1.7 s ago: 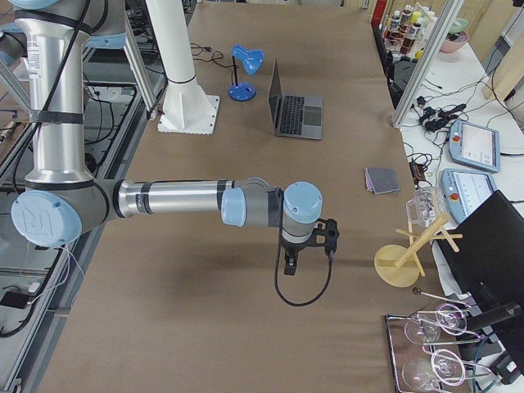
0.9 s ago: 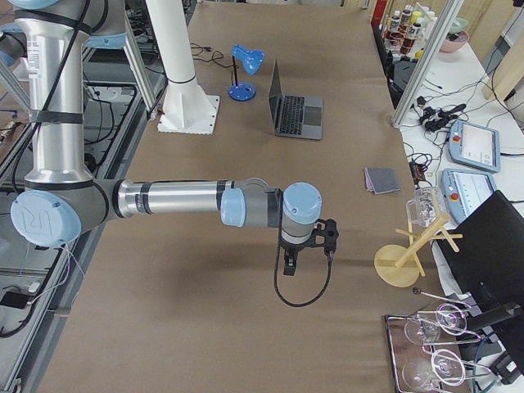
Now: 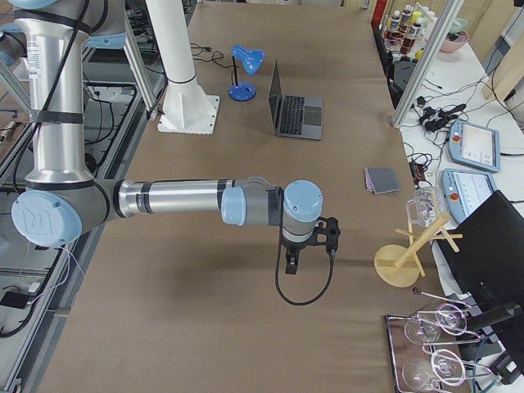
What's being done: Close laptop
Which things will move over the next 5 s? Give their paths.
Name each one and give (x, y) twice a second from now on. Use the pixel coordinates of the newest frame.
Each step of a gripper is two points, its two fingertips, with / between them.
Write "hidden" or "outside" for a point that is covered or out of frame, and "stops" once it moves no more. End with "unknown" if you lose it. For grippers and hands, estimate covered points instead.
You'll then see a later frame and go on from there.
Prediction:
left gripper: (291, 274)/(291, 270) (306, 252)/(306, 248) (312, 223)/(312, 220) (292, 180)/(293, 177) (273, 137)/(274, 134) (255, 128)/(257, 126) (243, 119)/(244, 117) (244, 111)/(245, 108) (245, 102)/(245, 99) (249, 98)/(250, 96) (257, 96)/(258, 93)
right gripper: outside outside outside outside (297, 50)/(296, 47) (284, 57)/(283, 54) (273, 62)/(273, 60) (268, 65)/(268, 62) (263, 67)/(263, 65) (265, 67)/(265, 65) (271, 66)/(271, 64)

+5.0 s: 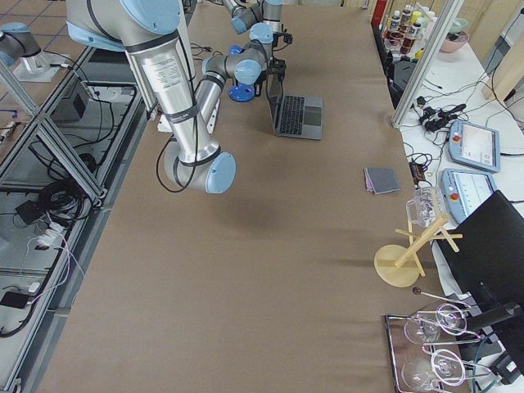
left gripper: (257, 96)/(258, 93) (268, 94)/(269, 91) (281, 96)/(282, 94) (294, 100)/(295, 97) (305, 106)/(306, 104) (313, 113)/(314, 110) (315, 115)/(316, 112) (316, 116)/(317, 113) (324, 128)/(327, 125) (332, 140)/(337, 138) (336, 163)/(343, 162)
right gripper: (271, 66)/(271, 64) (277, 66)/(277, 63) (285, 68)/(285, 65) (292, 71)/(292, 68) (297, 81)/(297, 78) (302, 90)/(302, 88) (303, 96)/(303, 94) (303, 98)/(303, 96) (310, 88)/(310, 86) (317, 78)/(317, 75) (319, 63)/(318, 61)

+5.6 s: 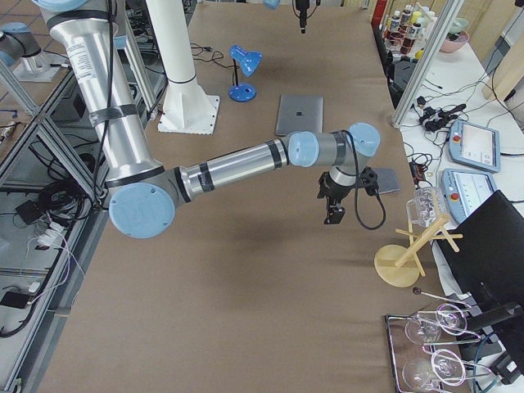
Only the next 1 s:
left gripper: (328, 224)/(337, 223) (297, 264)/(301, 261) (274, 292)/(275, 288)

